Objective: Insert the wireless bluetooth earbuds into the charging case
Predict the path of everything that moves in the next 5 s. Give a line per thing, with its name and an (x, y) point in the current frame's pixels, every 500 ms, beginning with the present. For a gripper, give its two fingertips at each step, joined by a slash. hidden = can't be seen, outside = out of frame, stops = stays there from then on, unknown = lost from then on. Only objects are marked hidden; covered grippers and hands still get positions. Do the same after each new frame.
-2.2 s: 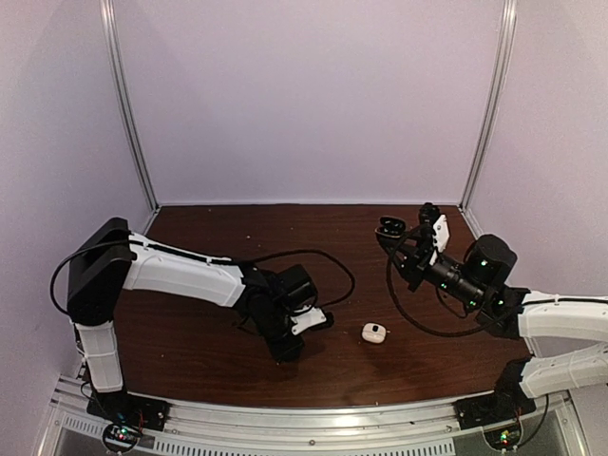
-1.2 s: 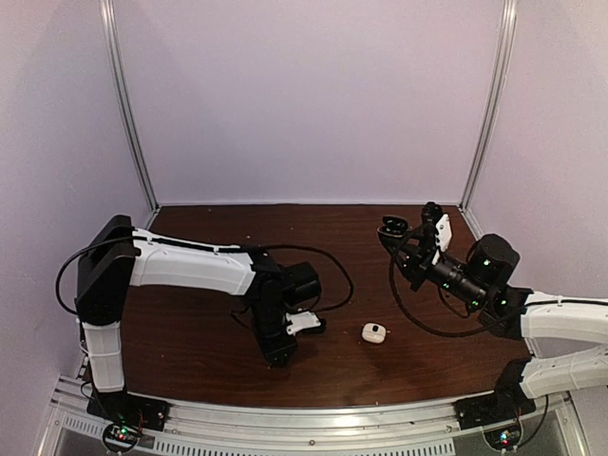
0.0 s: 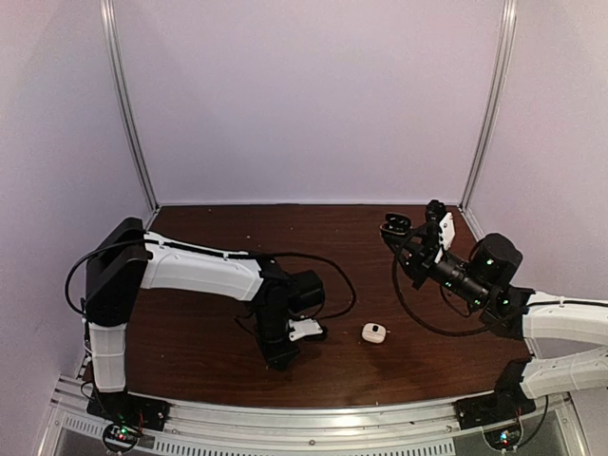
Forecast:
black earbud: (271, 368) (272, 371) (274, 372) (274, 350) (264, 351) (263, 356) (262, 357) hidden hidden (267, 353) (267, 353)
robot's left gripper: (279, 364)/(282, 370) (277, 366)/(280, 373) (276, 365)/(279, 371) (278, 342)/(280, 347) (266, 343)/(267, 348) (270, 344)/(273, 357) (263, 339)/(273, 356) (254, 350)/(265, 364) (251, 344)/(261, 357) (255, 340)/(261, 353) (265, 341)/(267, 354)

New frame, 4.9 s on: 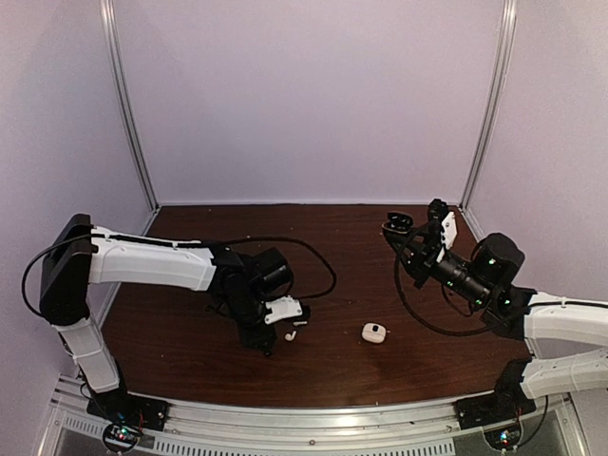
black charging case: (398, 224) (399, 224) (399, 226) (399, 226) (399, 225) (375, 226) (349, 225) (339, 225) stops
black earbud: (267, 353) hidden hidden hidden (275, 319) (302, 252) (326, 225) hidden hidden hidden hidden
robot's left gripper: (265, 335)/(268, 349) (268, 344)/(269, 358) (268, 350)/(269, 361) (268, 353)/(268, 360) (272, 336)/(273, 342) (299, 226)/(302, 233) (321, 210)/(324, 217) (335, 219)/(338, 225) (343, 221)/(346, 228) (345, 221)/(349, 229) (338, 220)/(348, 235)
robot's right gripper: (389, 236)/(395, 230) (390, 236)/(396, 230) (390, 238)/(396, 232) (390, 238)/(396, 232) (390, 237)/(396, 231) (370, 235)/(376, 229) (340, 241)/(345, 233) (325, 237)/(332, 228) stops

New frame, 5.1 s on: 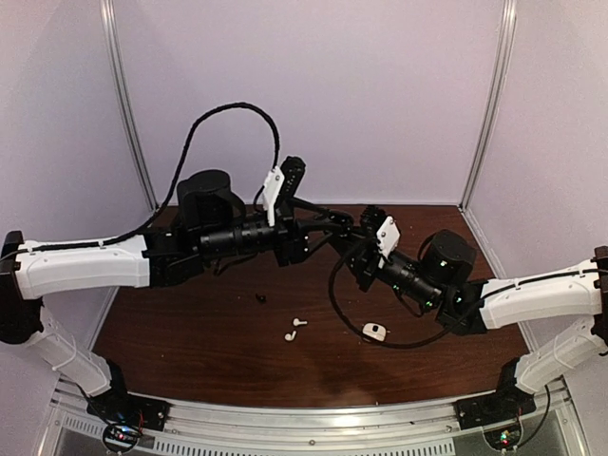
black charging case: (339, 225) (334, 238) (332, 241) (332, 236) (332, 232) (332, 231) (332, 233) (341, 233) (353, 231) (367, 228) (373, 232)
robot's left gripper: (328, 213)/(339, 229) (296, 204)/(325, 234) (301, 217)/(330, 245) (314, 219)/(345, 241) (319, 209)/(352, 228) (321, 212)/(354, 231) (317, 214)/(351, 233) (315, 218)/(348, 237) (308, 218)/(342, 236) (272, 203)/(303, 219) (237, 261)/(262, 269)
robot's right gripper: (328, 238)/(335, 230) (326, 254)/(332, 245) (328, 255)/(334, 247) (336, 248)/(343, 241) (334, 247)/(342, 240) (333, 246)/(341, 239) (334, 245)/(342, 238) (338, 246)/(345, 238) (341, 244)/(349, 236) (361, 241)/(367, 233) (365, 246)/(370, 239)

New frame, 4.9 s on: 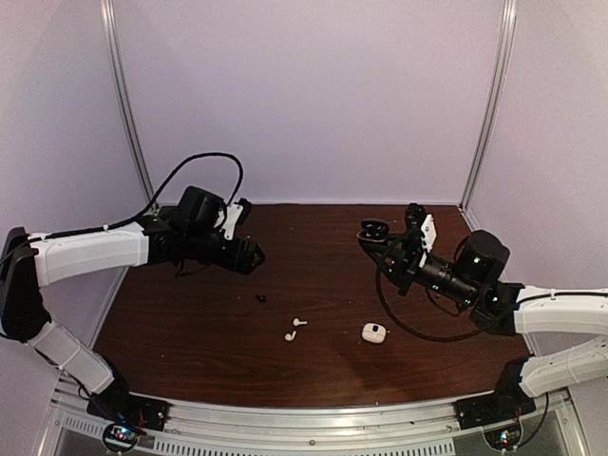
black earbud: (260, 298) (260, 298) (260, 298) hidden hidden (259, 301) hidden hidden hidden hidden (273, 270)
robot's left gripper: (240, 251)/(265, 260) (248, 269)/(263, 292) (261, 280)/(264, 298) (263, 292)/(265, 306) (260, 299)/(264, 309) (253, 295)/(258, 307) (263, 291)/(268, 303) (263, 297)/(267, 306) (260, 297)/(264, 306) (263, 298)/(266, 303) (277, 275)/(279, 280)

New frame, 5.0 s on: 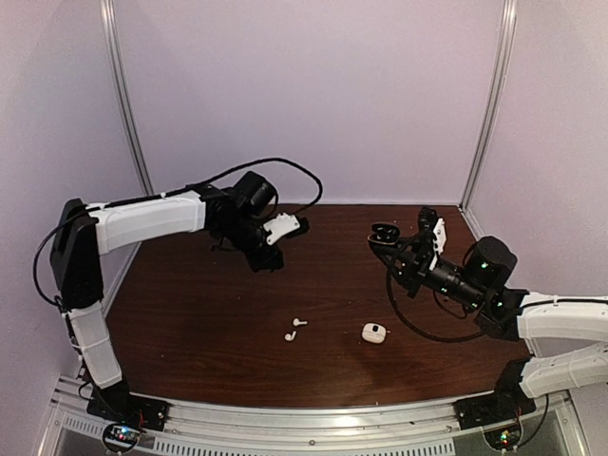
black charging case: (384, 235) (380, 243) (361, 242) (354, 248) (350, 251) (348, 255) (348, 260) (348, 261) (348, 260) (348, 259) (349, 254)
black earbud: (380, 237) (375, 246) (356, 245) (349, 250) (346, 254) hidden hidden hidden (343, 263) (343, 261) (345, 257)
black earbud: (273, 270) (295, 221) (319, 226) (336, 237) (345, 245) (350, 251) (353, 257) (353, 260) (353, 261) (353, 260) (355, 256)
robot's left gripper: (279, 262)/(281, 267) (294, 211)/(297, 218) (320, 214)/(321, 224) (337, 232)/(338, 242) (344, 240)/(343, 250) (343, 245)/(342, 254) (344, 252)/(343, 262) (344, 252)/(342, 266) (344, 251)/(341, 273) (339, 236)/(336, 269) (320, 231)/(321, 285)
robot's right gripper: (375, 248)/(380, 242) (372, 258)/(374, 248) (353, 259)/(354, 248) (346, 264)/(346, 253) (343, 267)/(344, 256) (342, 274)/(342, 263) (342, 278)/(341, 268) (342, 280)/(341, 270) (342, 279)/(341, 269) (342, 276)/(341, 266) (343, 272)/(343, 261)

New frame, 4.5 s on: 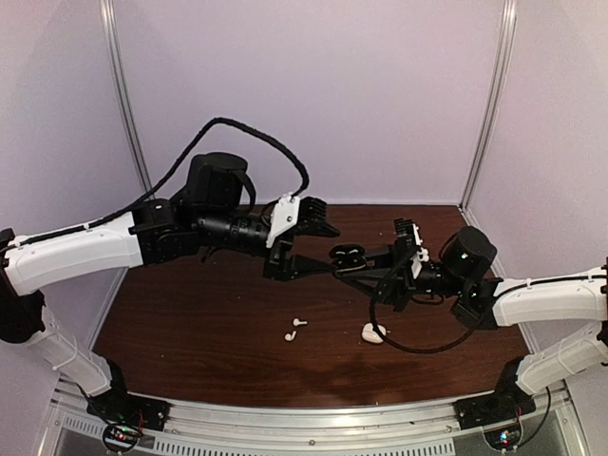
black charging case: (348, 258) (350, 254) (346, 251) (344, 257) (344, 247) (335, 226) (319, 249) (320, 264) stops
robot's left gripper: (338, 235)/(336, 269) (320, 233)/(321, 286) (336, 248)/(331, 303) (341, 254)/(333, 313) (320, 235)/(325, 294) (254, 197)/(286, 217) (239, 213)/(273, 228) (237, 216)/(271, 231) (244, 226)/(276, 242) (251, 236)/(282, 254) (251, 239)/(281, 257)
robot's right gripper: (342, 276)/(341, 265) (343, 271)/(343, 260) (340, 267)/(340, 256) (338, 269)/(338, 258) (339, 254)/(340, 246) (331, 230)/(336, 228) (316, 254)/(320, 253) (315, 267)/(323, 266) (334, 264)/(356, 258) (354, 318)/(379, 306) (360, 349)/(379, 332)

